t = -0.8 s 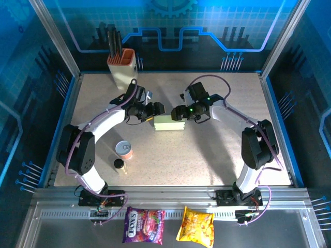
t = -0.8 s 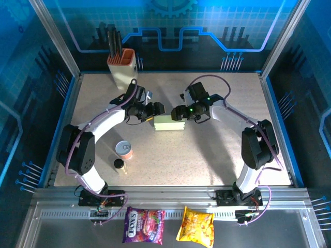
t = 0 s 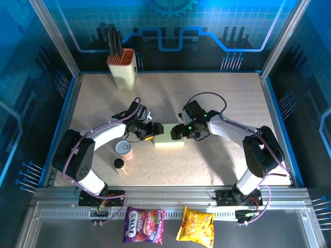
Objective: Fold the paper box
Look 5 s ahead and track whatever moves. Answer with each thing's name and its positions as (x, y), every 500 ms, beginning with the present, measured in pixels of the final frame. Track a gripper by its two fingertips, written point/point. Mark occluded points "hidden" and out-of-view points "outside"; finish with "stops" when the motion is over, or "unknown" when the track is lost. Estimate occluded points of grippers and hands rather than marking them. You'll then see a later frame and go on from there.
light green paper box: (169, 135) (169, 136) (167, 135) (152, 125) (134, 113) (119, 103) (119, 99) stops
robot's left gripper: (153, 136)/(163, 133) (151, 138)/(158, 136) (153, 137)/(157, 135) (139, 125)/(143, 123) (116, 113)/(120, 110) (105, 101)/(110, 97) (106, 100)/(110, 95) (106, 100)/(111, 95) (105, 104)/(111, 96) (99, 108)/(111, 97) (106, 117)/(122, 113)
robot's right gripper: (173, 137)/(185, 136) (179, 136)/(187, 136) (178, 135)/(183, 135) (162, 123)/(168, 123) (137, 114)/(143, 114) (126, 104)/(132, 105) (125, 101)/(132, 102) (124, 100)/(133, 101) (127, 103)/(137, 103) (145, 101)/(159, 98) (194, 110)/(211, 105)

